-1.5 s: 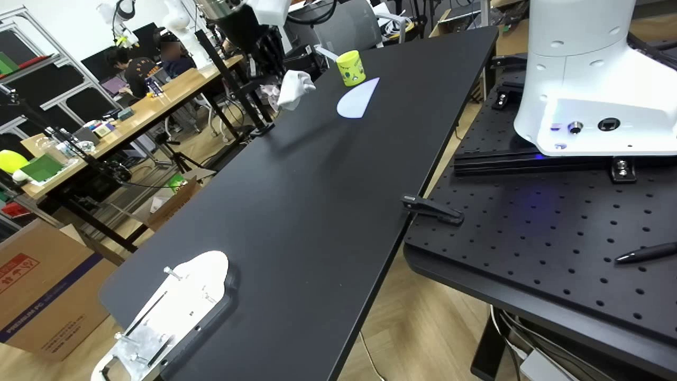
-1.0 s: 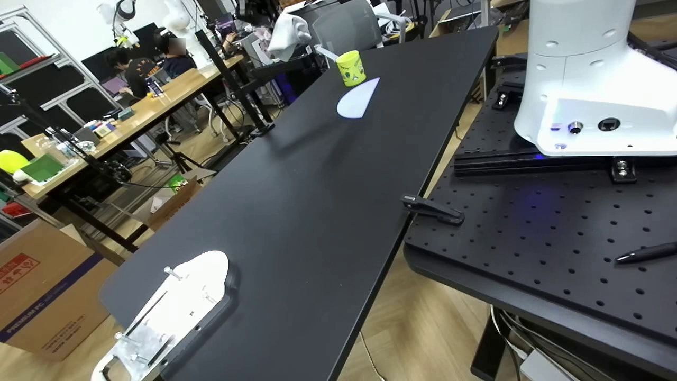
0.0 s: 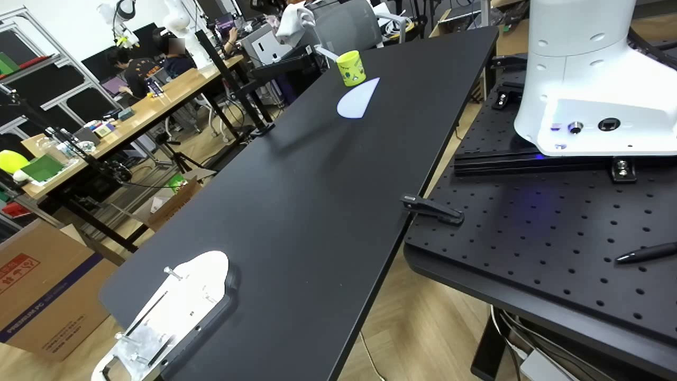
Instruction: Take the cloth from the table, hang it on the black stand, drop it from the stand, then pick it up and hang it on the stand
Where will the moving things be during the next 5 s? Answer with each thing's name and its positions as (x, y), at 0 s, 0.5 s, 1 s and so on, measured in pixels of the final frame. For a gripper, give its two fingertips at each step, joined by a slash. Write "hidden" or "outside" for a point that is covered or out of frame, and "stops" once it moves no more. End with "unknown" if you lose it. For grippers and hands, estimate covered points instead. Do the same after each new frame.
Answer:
white patterned cloth: (294, 21) (293, 39) (292, 57) (294, 67) (312, 121) (314, 129) stops
black two-finger gripper: (284, 7)/(290, 4) (281, 30)/(287, 26) (279, 52)/(285, 48) (269, 63)/(288, 51) (259, 61)/(282, 45) (266, 86)/(286, 66) (275, 116)/(292, 91) (279, 135)/(296, 107) (276, 142)/(297, 115) (273, 148)/(298, 123) (275, 143)/(301, 119)

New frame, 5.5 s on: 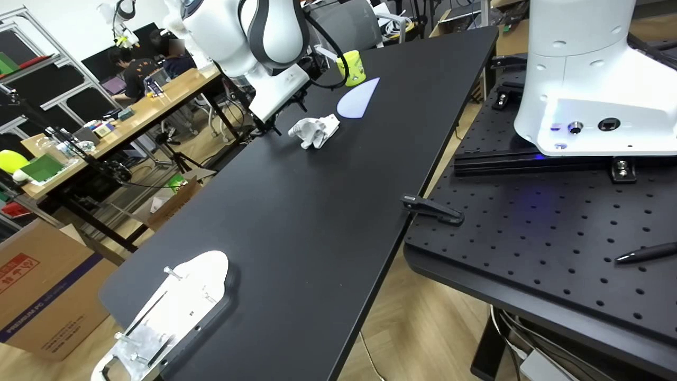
white patterned cloth: (314, 131) (314, 131) (314, 131) (314, 132) (306, 134) (279, 109) (258, 64) (268, 51) (277, 37) (286, 34) (291, 44)
black two-finger gripper: (279, 134)/(306, 111) (288, 135)/(309, 118) (297, 136)/(312, 124) (304, 136)/(314, 130) (292, 129)/(298, 126) (256, 76)/(262, 73) (226, 25)/(232, 22) outside outside outside (273, 17)/(279, 15)

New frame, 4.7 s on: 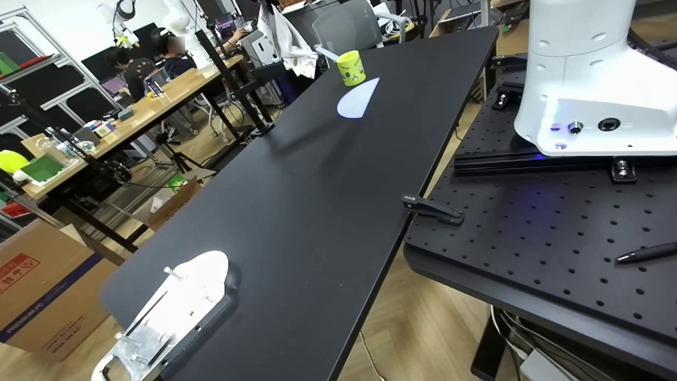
white patterned cloth: (289, 41) (293, 46) (294, 45) (300, 49) (306, 53) (307, 64) (299, 61) (295, 62) stops
black two-finger gripper: (267, 8)/(272, 6) (278, 23)/(284, 21) (280, 15)/(286, 13) (286, 13)/(291, 11) (291, 12)/(296, 10) (299, 30)/(304, 28) (278, 41)/(283, 39) (273, 42)/(278, 40) (279, 43)/(284, 41) (284, 46)/(289, 44) (287, 47)/(292, 45)

